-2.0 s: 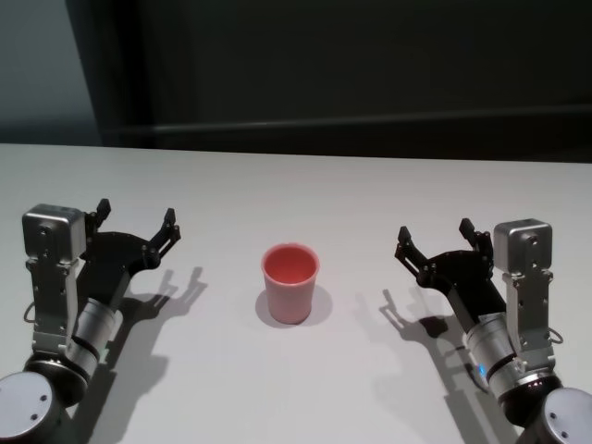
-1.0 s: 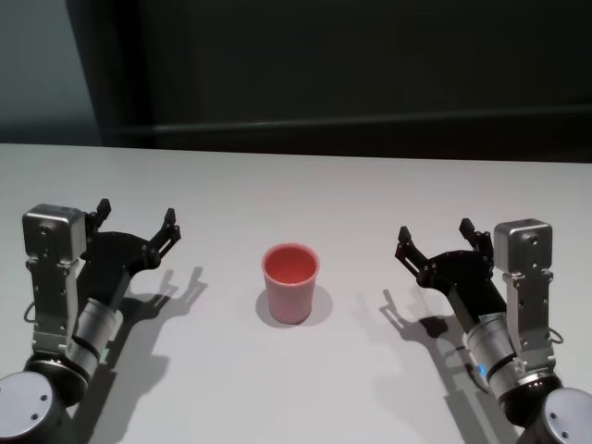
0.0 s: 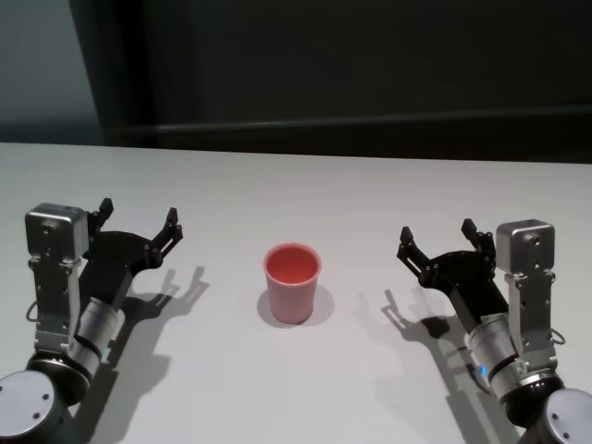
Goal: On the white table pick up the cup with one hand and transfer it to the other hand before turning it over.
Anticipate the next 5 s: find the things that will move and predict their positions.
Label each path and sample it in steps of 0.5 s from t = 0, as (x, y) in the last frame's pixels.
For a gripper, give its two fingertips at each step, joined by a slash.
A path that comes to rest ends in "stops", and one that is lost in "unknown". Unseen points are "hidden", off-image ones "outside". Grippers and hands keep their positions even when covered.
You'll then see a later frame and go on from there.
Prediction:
robot's left gripper: (108, 203)/(168, 212) (108, 203)/(168, 212) (108, 203)/(168, 212) (108, 203)/(168, 212) (109, 203)/(169, 212) (111, 197)/(171, 209) (122, 173)/(180, 196) (145, 145)/(195, 188) (177, 141)/(210, 201) (210, 154)/(217, 222) (236, 171)/(222, 238)

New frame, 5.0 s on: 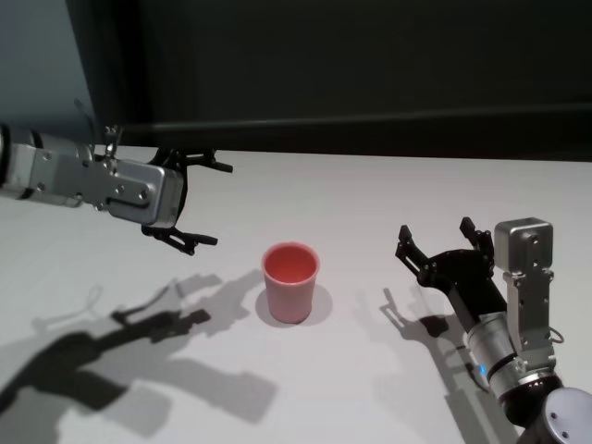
robot's left gripper: (236, 171)/(222, 238) (265, 192)/(239, 256) (282, 217)/(248, 275) (290, 235)/(252, 289) (300, 248)/(259, 299) (303, 257)/(261, 305) (300, 263)/(258, 309) (300, 268)/(256, 313) stops

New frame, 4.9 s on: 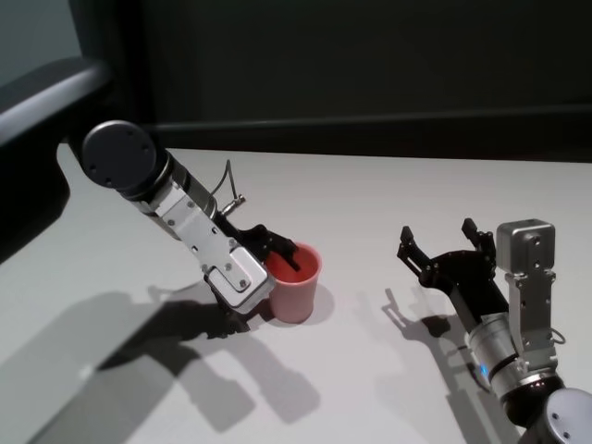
pink plastic cup: (291, 282) (291, 282) (291, 282) (284, 278) (286, 273) (288, 270) (292, 253) (295, 219) (305, 158) (319, 138) (329, 122)
robot's left gripper: (298, 269)/(254, 311) (296, 272)/(256, 311) (290, 279)/(262, 305) (280, 286)/(269, 297) (276, 288)/(272, 292) (279, 286)/(276, 289) (287, 270)/(284, 274) (297, 230)/(296, 234) (306, 179)/(307, 184) (319, 158)/(320, 163) (328, 143)/(329, 148)

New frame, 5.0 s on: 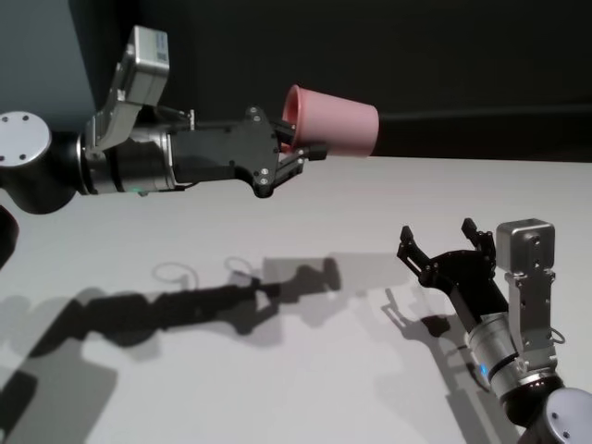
pink plastic cup: (329, 122) (332, 110) (331, 97) (340, 97) (349, 98) (354, 97) (359, 97) (365, 97) stops
robot's left gripper: (328, 143)/(329, 148) (331, 125)/(332, 130) (332, 117)/(333, 121) (338, 118)/(339, 123) (346, 118)/(347, 122) (352, 117)/(353, 121) (360, 117)/(361, 122) (366, 118)/(366, 122) stops
robot's right gripper: (407, 228)/(464, 222) (407, 228)/(464, 222) (407, 228)/(464, 222) (407, 228)/(464, 222) (407, 228)/(464, 222) (407, 228)/(464, 222) (407, 228)/(464, 222) (407, 228)/(464, 222) (407, 228)/(464, 222) (406, 225)/(463, 220) (414, 209)/(469, 209)

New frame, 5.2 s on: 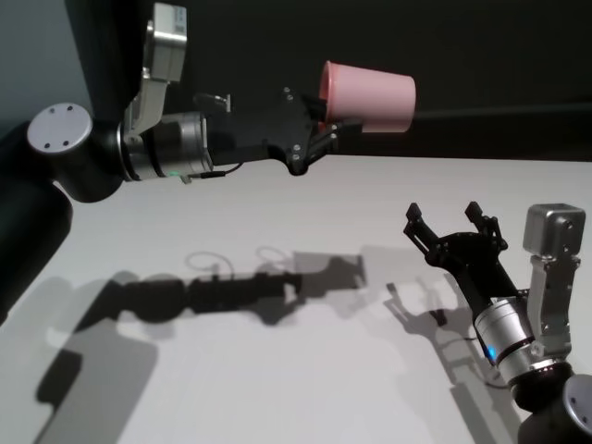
robot's right gripper: (420, 203)/(475, 205) (446, 182)/(496, 192) (473, 157)/(513, 175) (487, 132)/(518, 155) (489, 117)/(511, 141) (481, 100)/(496, 123) (465, 78)/(475, 100) (451, 67)/(457, 89) (441, 72)/(446, 95) (429, 75)/(433, 98) (417, 73)/(420, 96)

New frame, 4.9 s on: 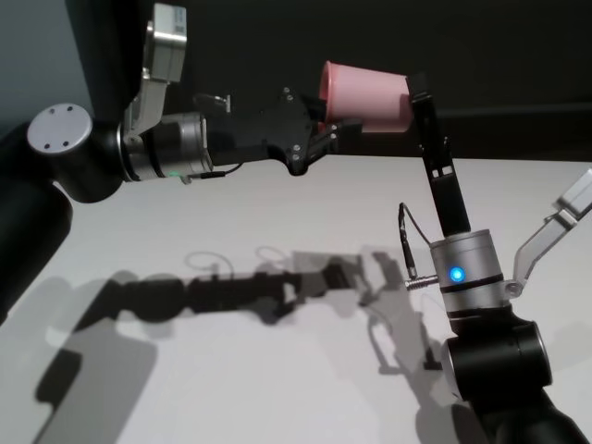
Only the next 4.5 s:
robot's right gripper: (419, 74)/(422, 97) (412, 70)/(414, 93) (405, 71)/(407, 94) (397, 73)/(400, 96) (393, 73)/(395, 96) (392, 73)/(394, 96) (390, 73)/(392, 97) (387, 74)/(387, 98) (390, 73)/(388, 97) (398, 71)/(394, 96)

